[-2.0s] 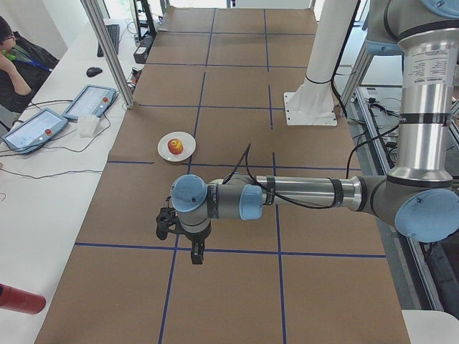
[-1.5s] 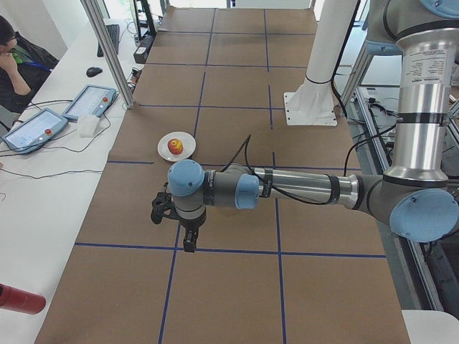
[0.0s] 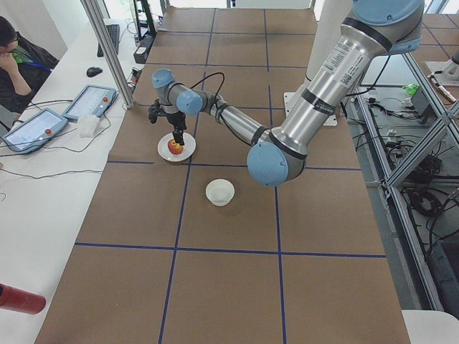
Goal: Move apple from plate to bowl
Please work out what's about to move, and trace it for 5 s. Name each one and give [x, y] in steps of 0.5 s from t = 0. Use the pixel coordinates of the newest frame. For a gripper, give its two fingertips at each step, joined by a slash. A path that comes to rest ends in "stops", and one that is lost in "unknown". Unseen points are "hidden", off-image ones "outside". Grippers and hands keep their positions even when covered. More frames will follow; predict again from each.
red and yellow apple: [175, 146] [175, 146] [175, 146] [175, 146] [174, 145] [179, 147] [189, 151] [202, 166] [216, 185] stops
robot's left gripper: [183, 145]/[185, 131] [176, 148]/[178, 134] [176, 152]/[178, 138] [177, 155]/[179, 142] [177, 154]/[178, 144] [175, 151]/[177, 140] [196, 167]/[198, 155] [215, 192]/[216, 179] [220, 197]/[220, 184] [220, 200]/[220, 182] [222, 193]/[223, 175]

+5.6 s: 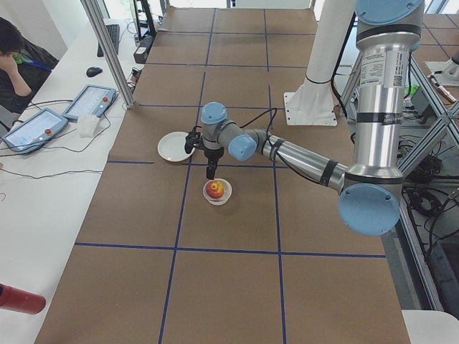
robot's left gripper: [206, 177]/[212, 160] [190, 183]/[200, 165] [199, 217]/[204, 194] [212, 237]/[215, 212] [212, 248]/[215, 222] [212, 258]/[216, 232] stops

